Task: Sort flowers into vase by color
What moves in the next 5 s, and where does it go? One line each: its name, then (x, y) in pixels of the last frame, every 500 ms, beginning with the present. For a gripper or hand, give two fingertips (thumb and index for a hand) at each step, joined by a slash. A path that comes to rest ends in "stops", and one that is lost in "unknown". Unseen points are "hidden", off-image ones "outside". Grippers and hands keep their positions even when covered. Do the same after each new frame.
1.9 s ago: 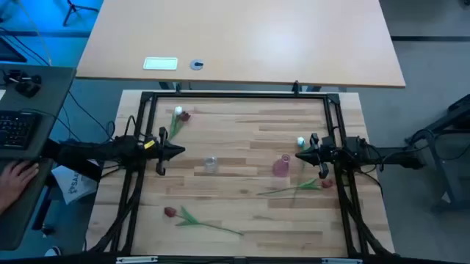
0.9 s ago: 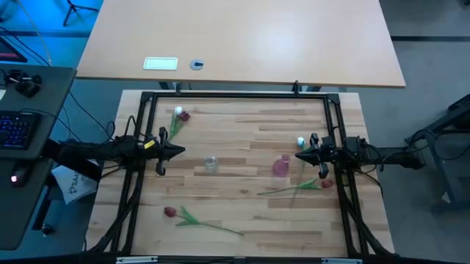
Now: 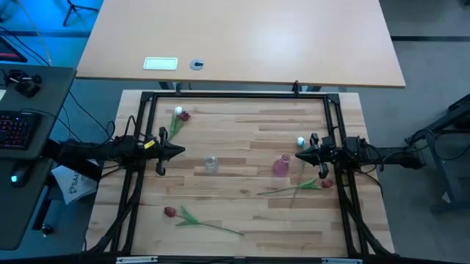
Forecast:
white tulip: (300, 166) (300, 166) (300, 166) (300, 166) (300, 166) (300, 166) (300, 166) (301, 166) (303, 151) (306, 127) (304, 109)
robot's right gripper: (295, 155)/(295, 155) (295, 155)/(295, 155) (295, 155)/(295, 155) (316, 122)/(316, 122) (312, 103)/(312, 103) (301, 108)/(302, 108) (302, 154)/(313, 155) (302, 156)/(313, 159) (309, 155)/(311, 155) (310, 116)/(310, 116) (299, 97)/(299, 97)

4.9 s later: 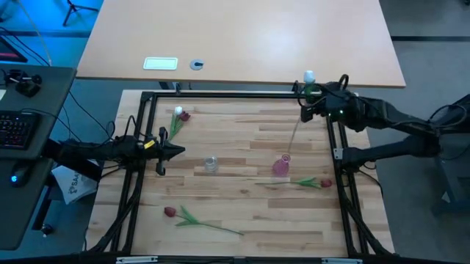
white tulip: (303, 107) (305, 114) (307, 116) (306, 119) (299, 125) (310, 123) (312, 124) (307, 127) (304, 126) (301, 130) (299, 138)
robot's right gripper: (303, 96)/(303, 96) (305, 107)/(305, 107) (309, 108)/(309, 108) (308, 108)/(308, 108) (297, 117)/(297, 117) (313, 112)/(313, 112) (312, 118)/(312, 118) (307, 120)/(307, 120) (305, 116)/(305, 116) (301, 121)/(301, 121) (299, 124)/(302, 118)

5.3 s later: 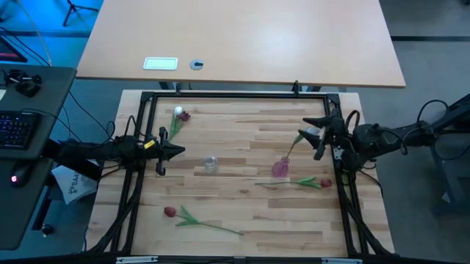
white tulip: (298, 143) (291, 139) stops
dark red tulip: (173, 137) (173, 137) (173, 137) (173, 137) (173, 137) (173, 137) (173, 137) (173, 137) (174, 137) (178, 138) (184, 140)
robot's left gripper: (185, 149)/(185, 150) (185, 149)/(185, 150) (185, 149)/(185, 149) (185, 149)/(185, 149) (172, 130)/(172, 130) (172, 119)/(173, 120) (173, 124)/(178, 126) (170, 129)/(171, 129) (171, 129)/(171, 129) (184, 134)/(184, 134) (178, 126)/(178, 126)
robot's right gripper: (298, 131)/(302, 120) (304, 132)/(306, 120) (285, 112)/(290, 100) (270, 103)/(272, 93) (255, 83)/(261, 78) (245, 59)/(253, 55) (245, 66)/(253, 62) (251, 70)/(259, 66) (271, 64)/(280, 59) (274, 66)/(283, 60) (276, 65)/(285, 59)

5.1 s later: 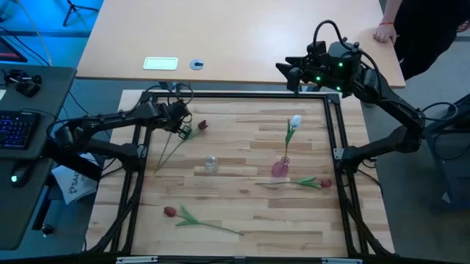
white tulip: (171, 133) (171, 133) (171, 133) (171, 133) (181, 113) (194, 89) (206, 85) (218, 87) (230, 88) stops
hand on the right: (393, 43)/(386, 43) (392, 43)/(386, 43) (392, 41)/(386, 43) (392, 40)/(386, 43) (392, 40)/(386, 43) (392, 40)/(386, 43) (386, 32)/(380, 35) (378, 21)/(373, 25) (370, 11)/(366, 15) stops
robot's left gripper: (176, 124)/(176, 125) (169, 121)/(173, 124) (169, 128)/(175, 131) (169, 131)/(173, 133) (180, 113)/(180, 113) (193, 91)/(193, 91) (227, 90)/(227, 90) (236, 92)/(236, 92) stops
robot's right gripper: (276, 65)/(285, 60) (277, 74)/(287, 68) (279, 74)/(289, 68) (279, 74)/(289, 68) (280, 72)/(290, 67) (262, 77)/(267, 68) (231, 93)/(233, 82) (229, 97)/(230, 87) (229, 92)/(229, 84) (227, 100)/(227, 90) (227, 94)/(227, 93)

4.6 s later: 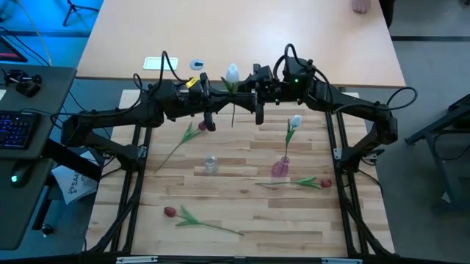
white tulip: (233, 89) (233, 90) (258, 105) (283, 120) (295, 126) (296, 126) (291, 132) (291, 139) stops
robot's left gripper: (236, 94)/(236, 94) (235, 93)/(235, 94) (215, 99)/(217, 106) (204, 105)/(207, 110) (203, 99)/(206, 105) (202, 96)/(205, 101) (201, 95)/(205, 101) (201, 95)/(204, 101) (199, 93)/(203, 98) (177, 97)/(182, 100) (175, 129)/(179, 132)
robot's right gripper: (227, 99)/(227, 90) (227, 94)/(227, 94) (255, 89)/(255, 89) (275, 143)/(275, 143) (290, 126)/(290, 126) (293, 124)/(293, 124) (284, 131)/(284, 131) (290, 138)/(291, 135) (302, 137)/(306, 125) (305, 109)/(310, 94) (308, 83)/(318, 70)

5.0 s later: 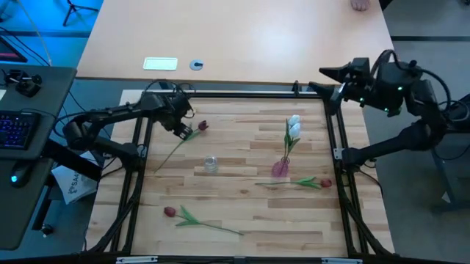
dark red tulip: (185, 140) (185, 140) (185, 140) (201, 122) (206, 114) (204, 121) (202, 123) (203, 127) (204, 138) (195, 145) (192, 143)
robot's left gripper: (175, 129)/(179, 132) (179, 138)/(183, 141) (180, 141)/(183, 145) (197, 125)/(197, 125) (208, 119)/(208, 119) (207, 125)/(207, 125) (205, 129)/(205, 129) (204, 128)/(204, 128) (205, 135)/(206, 137) (197, 147)/(197, 154) (182, 162)/(182, 168)

